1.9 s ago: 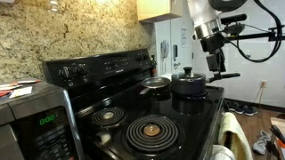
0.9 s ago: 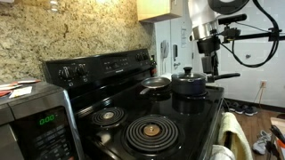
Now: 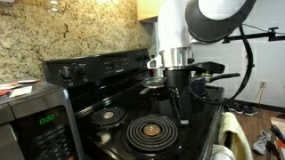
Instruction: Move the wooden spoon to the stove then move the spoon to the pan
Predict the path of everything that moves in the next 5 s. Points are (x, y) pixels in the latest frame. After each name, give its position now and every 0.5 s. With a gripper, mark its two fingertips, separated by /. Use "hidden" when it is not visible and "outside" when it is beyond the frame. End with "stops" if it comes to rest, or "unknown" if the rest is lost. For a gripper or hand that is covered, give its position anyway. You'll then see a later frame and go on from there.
gripper: (177, 118)/(184, 131) (171, 121)/(180, 135) (156, 135)/(174, 152) outside outside outside outside outside outside outside outside

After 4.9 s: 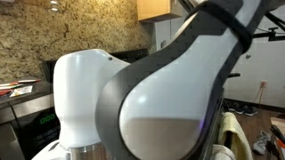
wooden spoon: hidden hidden hidden (168, 148) (169, 138) (168, 119) (167, 100) (173, 95) (181, 103) (184, 105) (186, 108)
gripper: outside outside outside (180, 139)/(188, 142) (172, 120)/(177, 123) (174, 86)/(176, 89) (184, 81)/(184, 84) (192, 90)/(191, 93) (197, 101)/(195, 104) (205, 108)/(203, 112) (200, 107)/(198, 110)

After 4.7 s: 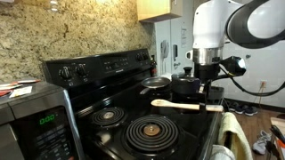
wooden spoon: (186, 106) (186, 111) (186, 115) (187, 119) stops
gripper: (204, 106)/(203, 110) (202, 113)/(201, 116) (206, 120)/(204, 124) (206, 121)/(202, 128) (205, 111)/(199, 123) (200, 93)/(202, 104) (200, 94)/(202, 105) (203, 92)/(199, 103) (215, 100)/(210, 112) (221, 110)/(216, 123) (219, 116)/(213, 129)

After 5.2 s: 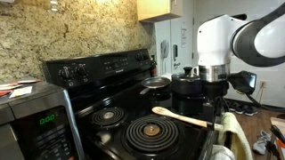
wooden spoon: (187, 119) (187, 119) (187, 118) (193, 113) (200, 102) (206, 89) (194, 86) (181, 84) (178, 81) (172, 79) (167, 80)
gripper: (217, 116)/(211, 129) (215, 120)/(210, 130) (212, 123)/(209, 127) (212, 121)/(209, 124) (232, 95)/(229, 98) (234, 89)/(231, 92) (224, 85)/(220, 88) (197, 85)/(192, 88) (192, 84)/(187, 87) (185, 79)/(179, 80) (173, 84)/(168, 86)

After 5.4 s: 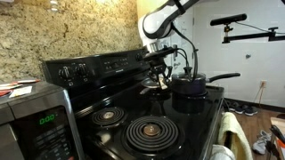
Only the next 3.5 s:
wooden spoon: (162, 83) (160, 82) (158, 80) (155, 79) (156, 78) (160, 77) (162, 81) (164, 84)
gripper: (167, 87)/(162, 88) (166, 86)/(161, 87) (164, 84)/(159, 86) (159, 84)/(154, 85) (158, 81)/(154, 83) (168, 80)/(163, 81) (174, 78)/(163, 81) (169, 68)/(154, 71)

